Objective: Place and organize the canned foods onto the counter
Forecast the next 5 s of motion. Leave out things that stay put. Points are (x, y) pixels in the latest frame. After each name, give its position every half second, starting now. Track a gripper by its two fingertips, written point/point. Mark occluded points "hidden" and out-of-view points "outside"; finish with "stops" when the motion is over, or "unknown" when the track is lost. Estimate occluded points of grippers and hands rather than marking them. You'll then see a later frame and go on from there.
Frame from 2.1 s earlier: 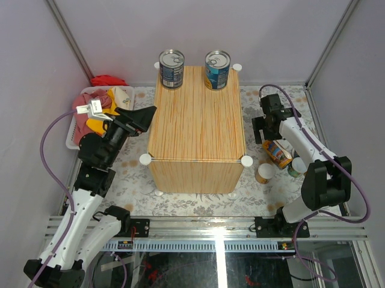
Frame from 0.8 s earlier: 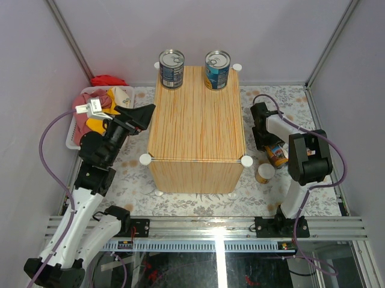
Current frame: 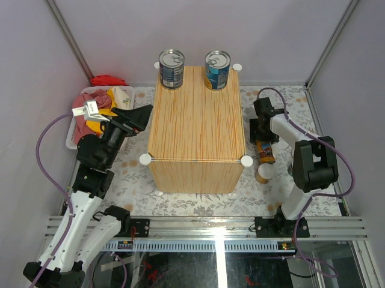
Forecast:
robot's right gripper: (256, 144)/(270, 143) (257, 134)/(272, 135) (258, 137)/(274, 139) (259, 138)/(274, 141) (258, 140)/(274, 143) (257, 137)/(275, 140) (258, 133)/(276, 136) (258, 135)/(277, 139) (258, 139)/(276, 143) stops

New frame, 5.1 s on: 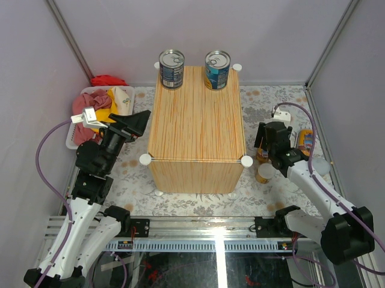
tall yellow can with plastic lid: (264, 150) (272, 123) (273, 86) (240, 78) (192, 91) (175, 93) (171, 91) stops
robot's right gripper: (260, 138)/(276, 140) (267, 112)/(285, 114) (277, 69)/(299, 71) (237, 61)/(258, 59) (180, 83)/(199, 75) (164, 83)/(182, 75) (159, 82)/(178, 74) (158, 81)/(177, 73) (152, 74)/(177, 64) (175, 60)/(204, 53) (288, 58)/(316, 72)

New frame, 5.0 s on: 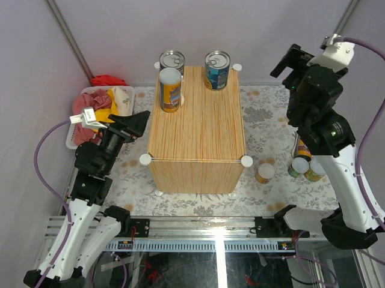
tall yellow can with plastic lid: (304, 145) (304, 145) (304, 145) (304, 145) (304, 145) (302, 144) (295, 138) (277, 131) (271, 132) (266, 124) (261, 103)
robot's left gripper: (137, 116)/(148, 110) (134, 116)/(145, 112) (134, 118)/(145, 114) (137, 123)/(148, 119) (137, 124)/(147, 119) (139, 124)/(150, 119) (140, 125)/(151, 119) (139, 123)/(149, 118) (139, 123)/(149, 118) (139, 120)/(148, 115) (144, 106)/(152, 105)
robot's right gripper: (283, 57)/(312, 69) (310, 94)/(331, 110) (302, 127)/(321, 140) (295, 137)/(314, 146) (295, 145)/(314, 154) (294, 143)/(312, 151) (289, 136)/(301, 142) (270, 127)/(283, 133) (263, 128)/(276, 133) (264, 123)/(278, 126) (263, 96)/(280, 98)

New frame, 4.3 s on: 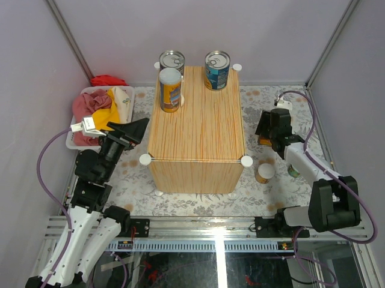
tall yellow can with plastic lid: (268, 133) (263, 112) (258, 91) (230, 93) (215, 95) (213, 93) (215, 91) (216, 89) stops
robot's left gripper: (139, 124)/(148, 118) (142, 112)/(151, 108) (145, 102)/(153, 104) (148, 99)/(155, 102) (149, 99)/(156, 101) (149, 100)/(156, 102) (150, 101)/(157, 103) (150, 101)/(157, 103) (151, 102)/(158, 104) (151, 102)/(158, 104) (147, 92)/(154, 92)
robot's right gripper: (260, 127)/(274, 130) (267, 108)/(282, 111) (252, 84)/(271, 83) (215, 95)/(233, 88) (202, 95)/(220, 87) (197, 95)/(213, 88) (206, 87)/(223, 82) (206, 86)/(223, 82) (203, 85)/(225, 80) (206, 83)/(229, 78) (227, 86)/(253, 83)

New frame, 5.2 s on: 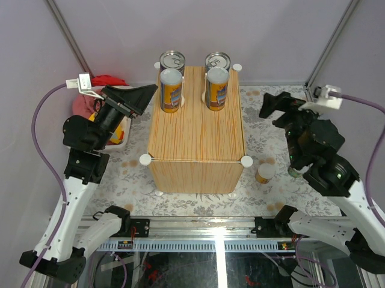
short orange can with white lid: (265, 173) (265, 173) (265, 173) (265, 173) (265, 173) (265, 173) (266, 173) (270, 165) (277, 141) (279, 116) (263, 98)
robot's left gripper: (146, 86)/(154, 83) (141, 77)/(149, 72) (139, 78)/(148, 73) (139, 78)/(148, 73) (140, 79)/(149, 74) (142, 83)/(152, 77) (144, 86)/(153, 80) (145, 87)/(154, 81) (143, 87)/(152, 82) stops
robot's right gripper: (264, 93)/(290, 99) (284, 125)/(305, 141) (274, 149)/(292, 166) (260, 158)/(277, 173) (259, 164)/(275, 179) (259, 164)/(275, 178) (260, 167)/(274, 176) (264, 159)/(279, 167) (272, 134)/(289, 141) (279, 106)/(298, 113) (255, 92)/(275, 95)

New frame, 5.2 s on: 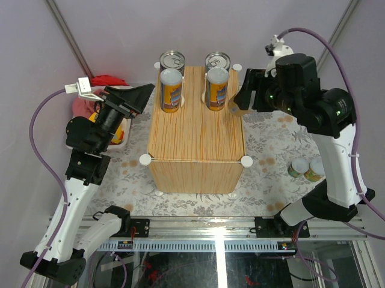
short orange can with white lid: (242, 102) (201, 120) (191, 121) (181, 122) (172, 123) stops
robot's right gripper: (236, 99)/(255, 98) (191, 122)/(209, 115) (174, 121)/(192, 114) (167, 122)/(184, 115) (163, 124)/(180, 116) (160, 123)/(178, 116) (162, 123)/(180, 115) (164, 123)/(182, 115) (159, 124)/(182, 113) (159, 119)/(183, 109) (209, 105)/(238, 100)

